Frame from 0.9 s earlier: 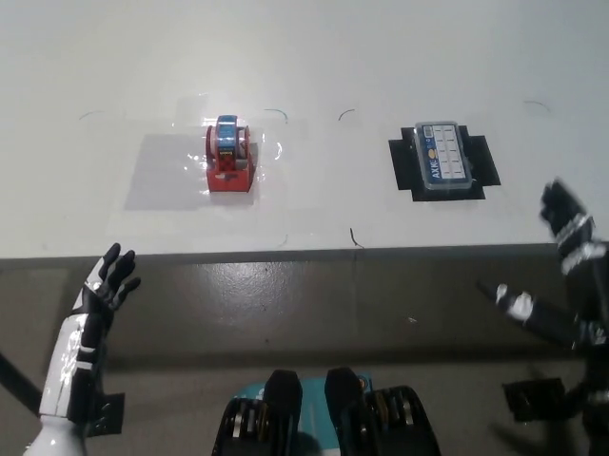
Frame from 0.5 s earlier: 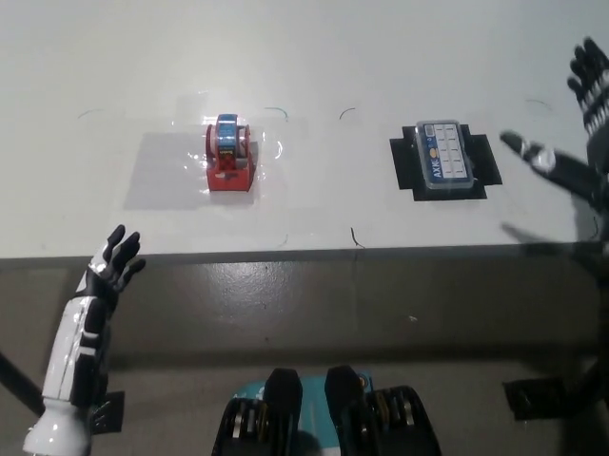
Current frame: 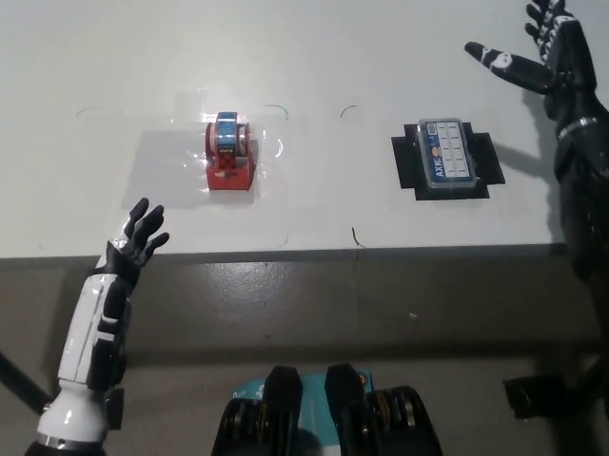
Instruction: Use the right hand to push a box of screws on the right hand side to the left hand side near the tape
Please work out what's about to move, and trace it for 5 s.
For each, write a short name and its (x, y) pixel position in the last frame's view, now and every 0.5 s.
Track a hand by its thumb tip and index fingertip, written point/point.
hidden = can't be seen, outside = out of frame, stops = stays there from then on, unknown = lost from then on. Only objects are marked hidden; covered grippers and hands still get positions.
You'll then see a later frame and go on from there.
clear plastic box of screws: (443, 156) (443, 156) (443, 156) (440, 155) (424, 154) (391, 159) (344, 168) (284, 185) (258, 190) stops
red tape dispenser: (229, 155) (229, 155) (229, 155) (225, 155) (217, 156) (217, 156) (218, 156) (220, 154) (206, 153) stops
left robot hand: (118, 284)/(145, 199) (124, 305)/(152, 219) (126, 321)/(157, 230) (124, 326)/(157, 231) (124, 326)/(158, 232) (124, 325)/(159, 230) (123, 324)/(159, 227) (121, 322)/(160, 225) stops
right robot hand: (467, 47)/(551, 0) (452, 88)/(521, 45) (443, 121)/(502, 82) (437, 133)/(496, 100) (411, 132)/(469, 103) (367, 133)/(422, 107) (325, 138)/(378, 114) (272, 148)/(320, 128) (269, 134)/(316, 121) (333, 84)/(398, 54) (415, 116)/(491, 71)

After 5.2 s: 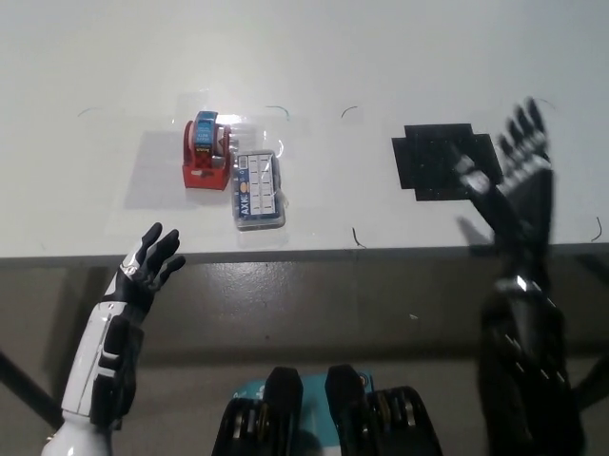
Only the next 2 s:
left robot hand: (120, 317)/(158, 224) (112, 315)/(152, 223) (90, 318)/(124, 234) (84, 355)/(112, 282) (84, 362)/(110, 292)
right robot hand: (452, 150)/(531, 100) (572, 323)/(607, 268) (496, 409)/(569, 291) (453, 414)/(509, 302) (448, 407)/(506, 296)

